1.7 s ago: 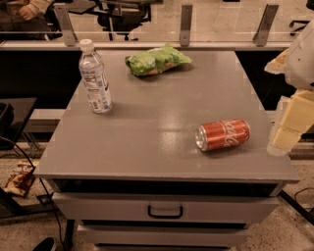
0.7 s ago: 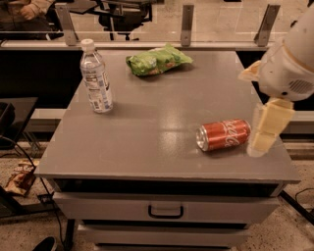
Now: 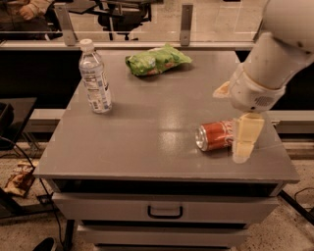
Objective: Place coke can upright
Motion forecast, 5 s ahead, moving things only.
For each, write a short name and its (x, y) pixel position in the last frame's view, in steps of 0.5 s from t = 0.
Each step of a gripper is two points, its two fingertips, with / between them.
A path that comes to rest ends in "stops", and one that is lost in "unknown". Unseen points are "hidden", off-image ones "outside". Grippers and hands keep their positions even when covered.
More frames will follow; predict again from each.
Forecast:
red coke can: (223, 135) (223, 135) (222, 132) (222, 128) (221, 124) (210, 106) (199, 94) (189, 86) (189, 82) (191, 78) (190, 74)
robot gripper: (239, 159)/(214, 95) (242, 161)/(211, 101) (241, 155)/(213, 104) (238, 146)/(217, 106) (235, 136)/(221, 109) (224, 117)/(210, 90) (214, 105)/(198, 77) (204, 96)/(187, 69) (205, 90)/(186, 63) (204, 81)/(188, 57) (193, 68)/(192, 53)

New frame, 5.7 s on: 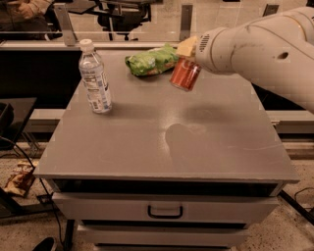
red coke can: (188, 68) (187, 67) (187, 65) (184, 62) (183, 66) (185, 74) (189, 85) (189, 88) (189, 90) (188, 92) (187, 94)
robot gripper: (178, 51)/(196, 48) (176, 51)/(196, 47) (175, 51)/(195, 46) (170, 51)/(193, 44) (168, 57)/(192, 49) (169, 69)/(196, 57) (174, 82)/(200, 67) (174, 85)/(200, 70) (173, 86)/(200, 73) (173, 87)/(200, 75) (173, 88)/(199, 76)

